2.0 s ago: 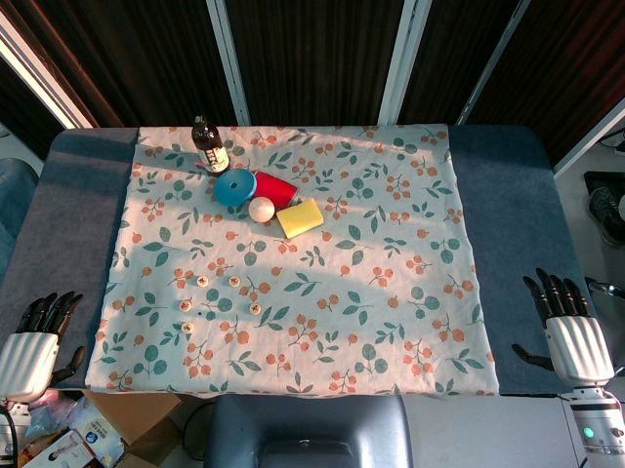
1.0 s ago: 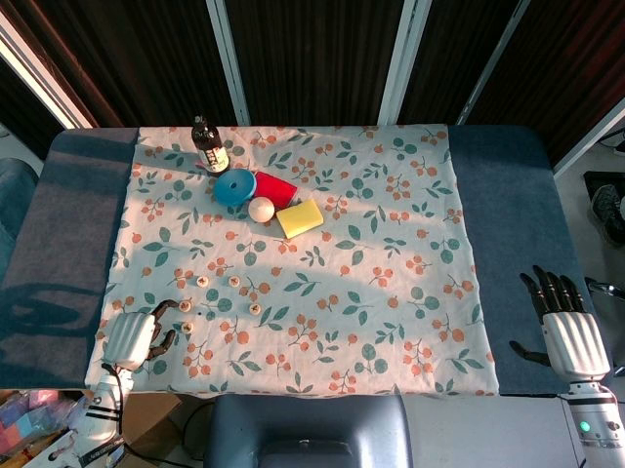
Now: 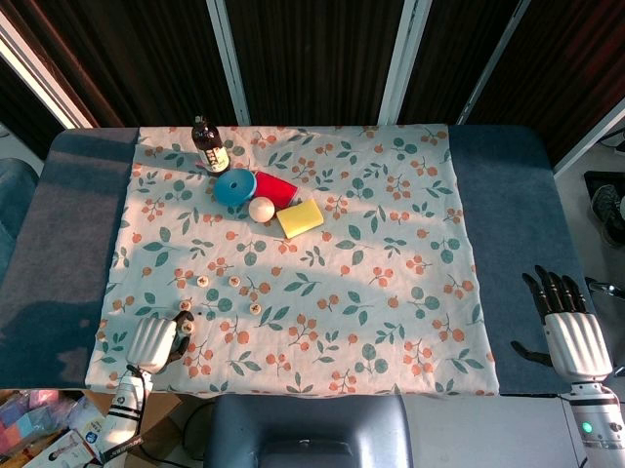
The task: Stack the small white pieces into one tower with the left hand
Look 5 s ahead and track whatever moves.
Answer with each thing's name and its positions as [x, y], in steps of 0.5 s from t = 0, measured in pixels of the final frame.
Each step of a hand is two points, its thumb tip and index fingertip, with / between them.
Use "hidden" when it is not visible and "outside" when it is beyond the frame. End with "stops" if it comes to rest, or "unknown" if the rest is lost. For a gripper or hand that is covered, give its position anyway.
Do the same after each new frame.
small round white piece: [187, 328] [186, 329] [182, 310] [184, 305] [185, 304] [185, 305] [185, 304] hidden [185, 304] stops
left robot hand: [187, 337]/[192, 320] [187, 336]/[191, 323] [183, 317]/[186, 303] [184, 312]/[187, 298] [184, 311]/[187, 298] [184, 312]/[187, 297] [193, 314]/[198, 297] [217, 319]/[223, 301] [245, 320]/[253, 301] [251, 318]/[258, 302] [247, 315]/[253, 301]

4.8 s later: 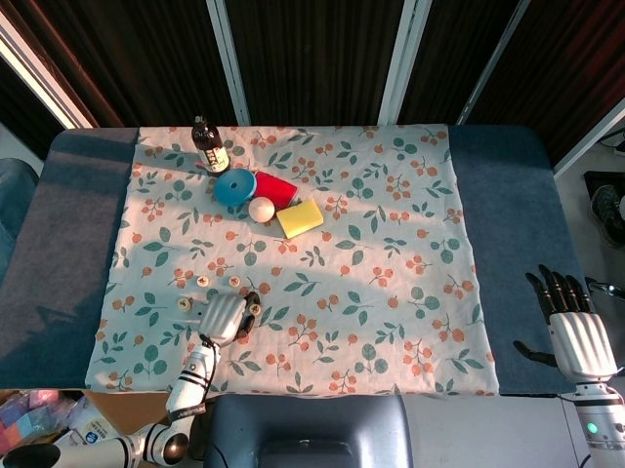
small round white piece: [255, 309] [243, 304] [203, 298] [190, 301] [186, 301] stops
left robot hand: [252, 317]/[258, 303] [240, 311]/[245, 297] [201, 305]/[205, 291] [189, 308]/[193, 294] [183, 308]/[187, 295] [182, 309]/[186, 295] [183, 306]/[189, 285] [191, 283]/[195, 262] [195, 281]/[199, 262] [199, 286]/[203, 268] [201, 288]/[205, 270]

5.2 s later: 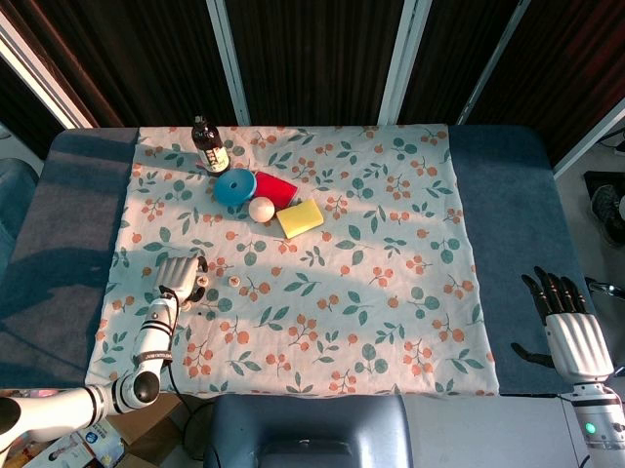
small round white piece: [202, 282] [202, 282] [203, 278] [185, 291] [186, 297] [184, 299] [185, 299] hidden hidden [185, 299] [185, 299]
left robot hand: [202, 289]/[206, 271] [202, 289]/[204, 274] [203, 285]/[205, 271] [184, 298]/[186, 284] [186, 304]/[188, 291] [183, 306]/[186, 291] [188, 305]/[194, 284] [208, 294]/[215, 272] [218, 288]/[223, 268] [230, 290]/[234, 270] [233, 292]/[237, 274]

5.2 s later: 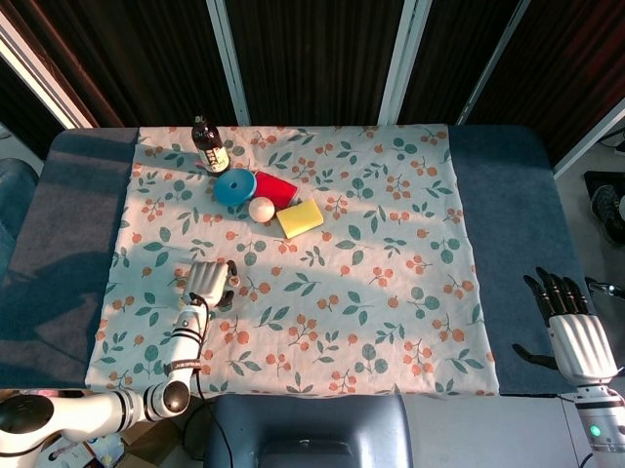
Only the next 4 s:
small round white piece: [234, 282] [234, 284] [234, 285] [210, 289] [182, 293] stops
left robot hand: [231, 292]/[234, 275] [231, 292]/[234, 278] [231, 292]/[234, 278] [208, 295]/[210, 282] [179, 300]/[182, 287] [178, 304]/[181, 291] [180, 304]/[184, 288] [172, 302]/[178, 278] [161, 299]/[169, 267]

